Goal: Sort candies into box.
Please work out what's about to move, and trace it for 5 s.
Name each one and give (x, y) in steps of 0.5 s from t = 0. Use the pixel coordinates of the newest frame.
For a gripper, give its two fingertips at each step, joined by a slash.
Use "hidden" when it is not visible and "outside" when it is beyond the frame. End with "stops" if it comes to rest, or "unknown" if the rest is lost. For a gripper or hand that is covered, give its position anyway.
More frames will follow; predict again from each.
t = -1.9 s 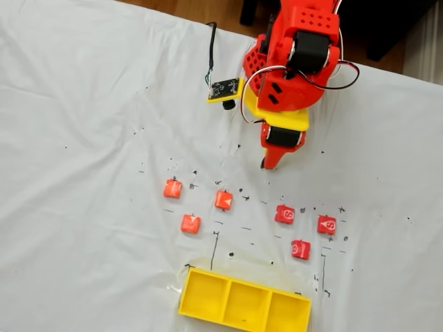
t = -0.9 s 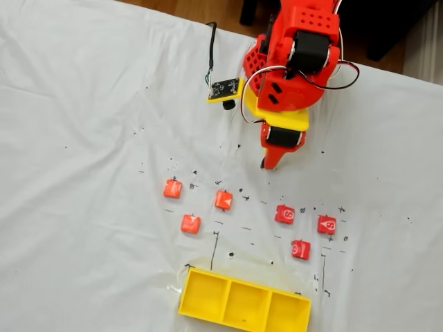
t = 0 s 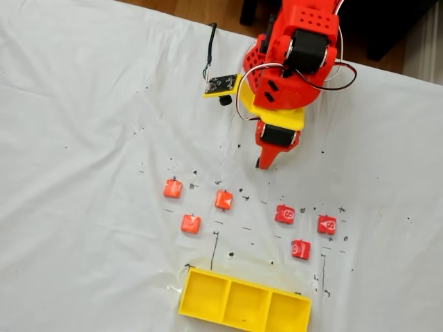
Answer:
red and yellow gripper: (260, 167)/(260, 163) (264, 168)/(264, 163) (291, 167)/(290, 161) (327, 170)/(326, 163) (336, 195)/(335, 187) (334, 246)/(331, 205) (327, 252)/(326, 211) (327, 256)/(325, 214) (327, 253)/(327, 215) (326, 234)/(326, 215) (323, 245)/(323, 225)

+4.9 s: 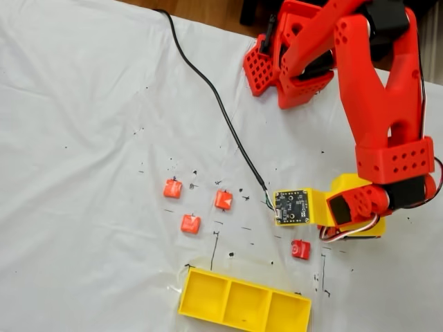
red wrapped candy: hidden (304, 280) (294, 297) (284, 309) (277, 306) stops
red and yellow gripper: (327, 232)/(327, 213) (309, 298)/(306, 272) (299, 315)/(297, 288) (293, 329)/(290, 301) (306, 320)/(295, 289) (313, 263)/(311, 248) (307, 276)/(305, 239) (302, 275)/(301, 237) (302, 276)/(301, 238) (302, 277)/(301, 240) (302, 269)/(301, 239)

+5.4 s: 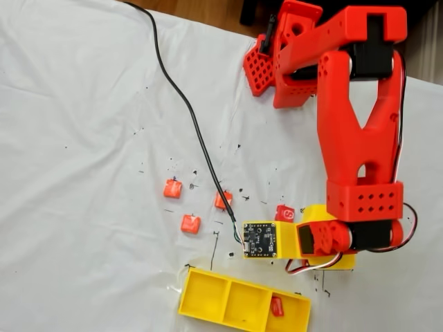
red and yellow gripper: (302, 257)/(302, 239) (274, 290)/(275, 269) (252, 315)/(254, 293) (255, 310)/(256, 289) (257, 305)/(258, 286) (266, 285)/(266, 259) (277, 261)/(276, 227) (286, 242)/(284, 201) (288, 247)/(285, 205) (287, 242)/(284, 206) (272, 244)/(272, 223)

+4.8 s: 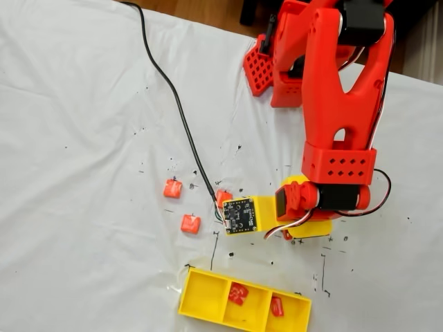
red wrapped candy: hidden (243, 264) hidden hidden hidden (202, 293) stops
red and yellow gripper: (286, 225)/(284, 206) (251, 273)/(252, 248) (226, 294)/(228, 270) (204, 310)/(206, 287) (210, 322)/(209, 284) (222, 269)/(222, 257) (231, 221)/(231, 210) (225, 214)/(224, 194) (228, 237)/(224, 191) (227, 237)/(223, 191) (226, 233)/(222, 190)

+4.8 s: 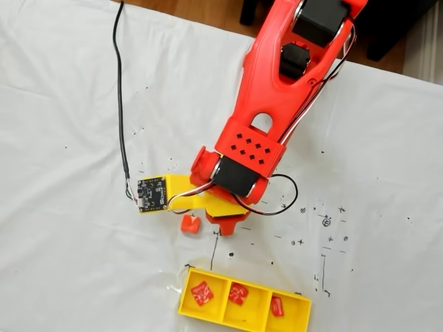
orange wrapped candy: hidden hidden hidden hidden (267, 256) (273, 279) (280, 302) (280, 311) (279, 315) (277, 320) (277, 321)
red and yellow gripper: (225, 234)/(221, 190) (226, 233)/(223, 191) (226, 220)/(224, 188) (233, 216)/(232, 196) (266, 273)/(268, 248) (277, 296)/(276, 271) (287, 320)/(284, 294) (276, 298)/(274, 276) (259, 265)/(258, 247) (243, 231)/(243, 219) (205, 210)/(205, 199)

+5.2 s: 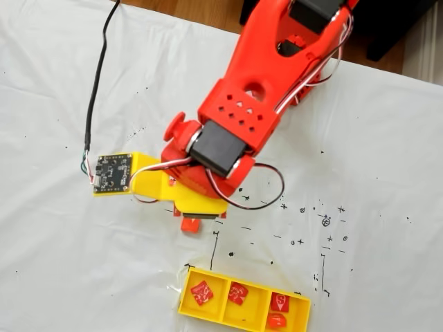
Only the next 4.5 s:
red and yellow gripper: (192, 205)/(192, 193) (188, 233)/(186, 190) (187, 241)/(186, 199) (186, 248)/(185, 207) (187, 251)/(187, 211) (189, 253)/(189, 213) (189, 234)/(190, 215) (193, 227)/(194, 208) (220, 273)/(222, 250) (248, 318)/(251, 293)

